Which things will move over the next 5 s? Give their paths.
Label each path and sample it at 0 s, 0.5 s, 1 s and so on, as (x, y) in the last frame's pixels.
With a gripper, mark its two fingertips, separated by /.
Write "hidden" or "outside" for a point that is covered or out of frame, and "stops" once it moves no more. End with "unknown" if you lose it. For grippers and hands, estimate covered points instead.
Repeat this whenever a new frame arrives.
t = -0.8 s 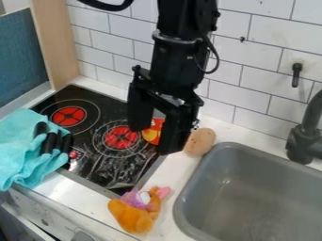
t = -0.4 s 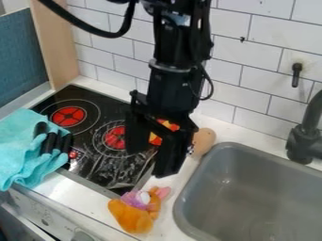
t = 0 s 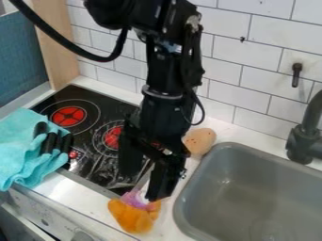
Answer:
orange plush bunny toy: (138, 209) (138, 209) (135, 210) (133, 212) (129, 208) (125, 203) (109, 182) (72, 167) (54, 153) (67, 140) (77, 137)
black robot gripper: (128, 174)/(156, 199) (129, 185)/(158, 208) (125, 193)/(153, 217) (124, 200)/(149, 223) (122, 196)/(144, 216) (119, 188)/(138, 206) (103, 167)/(121, 183) (66, 151)/(86, 167) (48, 138)/(69, 152) (59, 127)/(80, 139) (68, 125)/(88, 135)

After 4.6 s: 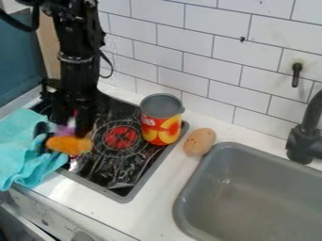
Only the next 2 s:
orange plush bunny toy: (69, 138) (79, 136) (88, 134) (96, 136) (103, 140)
black robot gripper: (61, 125)/(82, 136) (70, 125)/(90, 134) (78, 124)/(98, 133) (85, 126)/(110, 134) (90, 129)/(125, 136)

